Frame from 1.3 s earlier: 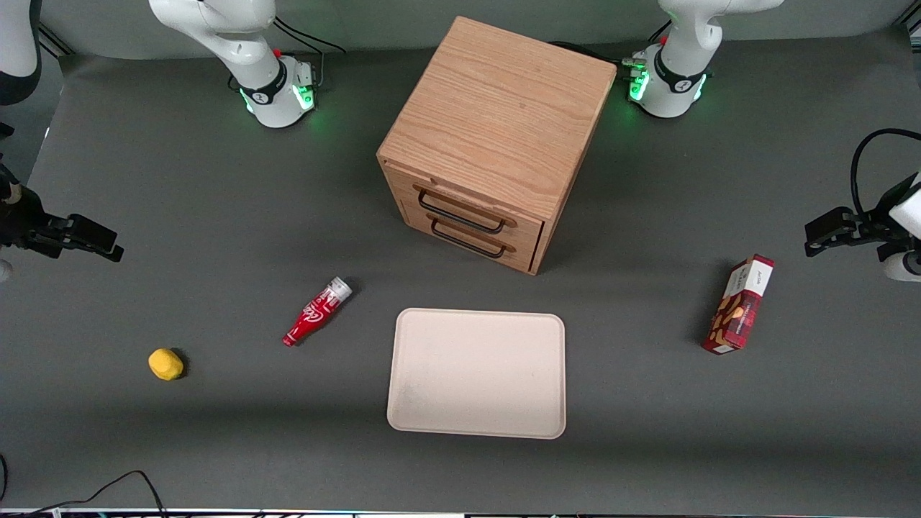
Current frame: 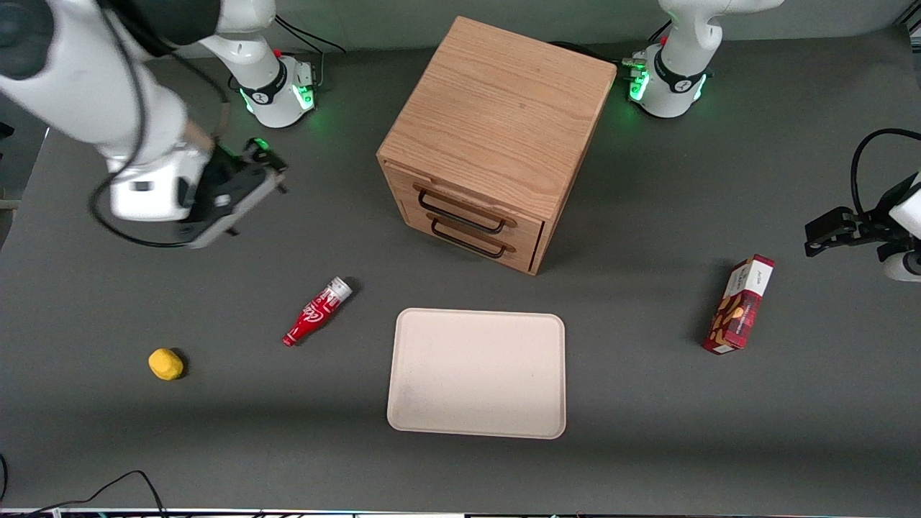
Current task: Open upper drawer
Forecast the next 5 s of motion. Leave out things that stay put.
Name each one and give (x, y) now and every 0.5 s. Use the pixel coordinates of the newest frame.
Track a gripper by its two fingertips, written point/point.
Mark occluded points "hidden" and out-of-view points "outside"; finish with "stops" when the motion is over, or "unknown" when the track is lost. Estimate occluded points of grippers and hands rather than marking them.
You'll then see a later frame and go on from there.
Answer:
wooden upper drawer with black handle: (485, 157) (485, 157) (485, 157) (485, 157) (485, 157) (483, 162) (481, 166) (478, 172) (465, 200) (453, 227) (444, 247)
gripper: (235, 230)/(280, 191) (360, 220)/(392, 178) (421, 235)/(448, 195) (434, 238)/(459, 198) (420, 250)/(445, 210) (419, 258)/(442, 216) (438, 254)/(459, 212) (441, 274)/(462, 234) (417, 308)/(438, 267) (382, 338)/(407, 297) (370, 360)/(397, 319)

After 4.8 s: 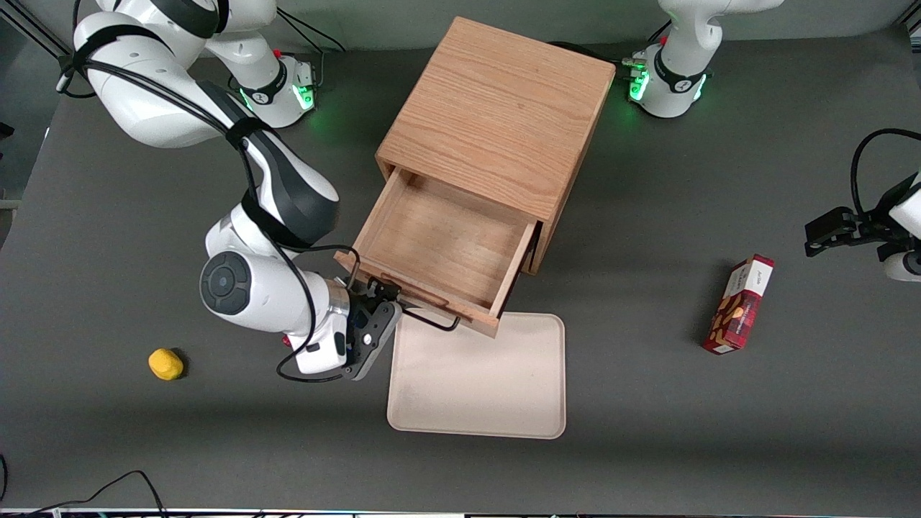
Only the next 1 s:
gripper: (375, 349)/(400, 308) (366, 366)/(394, 325) (328, 357)/(368, 319)

